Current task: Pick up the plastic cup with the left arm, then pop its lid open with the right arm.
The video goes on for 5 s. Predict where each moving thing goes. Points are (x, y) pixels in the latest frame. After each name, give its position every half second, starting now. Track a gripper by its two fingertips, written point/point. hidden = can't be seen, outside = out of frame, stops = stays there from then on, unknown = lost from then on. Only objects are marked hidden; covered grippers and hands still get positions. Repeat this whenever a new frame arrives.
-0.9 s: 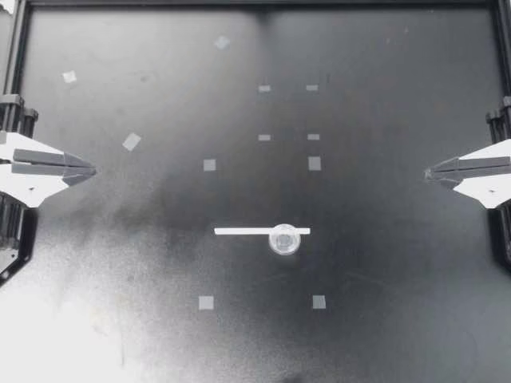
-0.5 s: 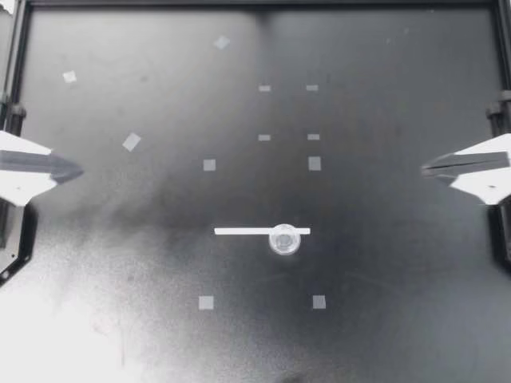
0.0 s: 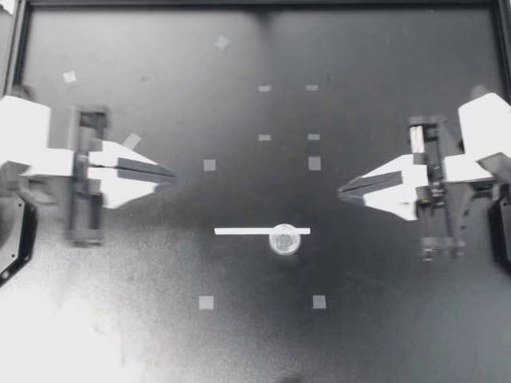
clear plastic cup: (284, 239) (284, 239) (284, 239) (284, 239) (284, 239) (284, 239) (284, 240) (284, 242) (284, 244) (284, 246) (259, 189)
clear round plastic lid: (284, 239) (284, 239) (284, 239) (284, 239) (284, 239) (284, 239) (285, 240) (288, 243) (291, 246) (292, 248) (263, 189)
robot's left gripper: (166, 176)/(166, 176) (219, 195)/(219, 196) (228, 199)/(229, 210) (237, 203)/(238, 226) (245, 202)/(247, 243) (257, 217)/(258, 260) (263, 219)/(265, 262) (271, 219)/(273, 262) (274, 221)/(275, 260) (274, 233)/(274, 249) (258, 188)/(260, 206)
robot's right gripper: (351, 187)/(351, 187) (317, 206)/(317, 206) (306, 215)/(306, 215) (303, 219)/(303, 219) (298, 221)/(298, 221) (296, 229)/(296, 229) (297, 236)/(297, 236) (302, 241)/(302, 241) (301, 242)/(301, 242) (301, 242)/(301, 242) (335, 217)/(335, 207)

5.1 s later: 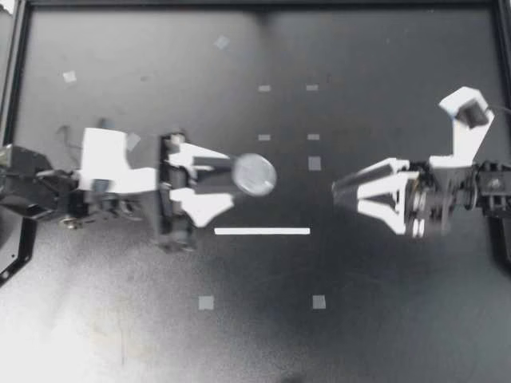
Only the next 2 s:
clear plastic cup: (253, 175) (247, 164) (250, 166) (253, 168) (255, 170)
clear round plastic lid: (255, 174) (248, 163) (236, 224) (224, 285) (214, 334)
robot's left gripper: (243, 169)/(245, 188) (236, 155)/(239, 174) (248, 159)/(251, 177) stops
robot's right gripper: (344, 200)/(342, 185) (314, 155)/(299, 164) (324, 146)/(285, 150) (367, 130)/(327, 126) (331, 184)/(317, 134)

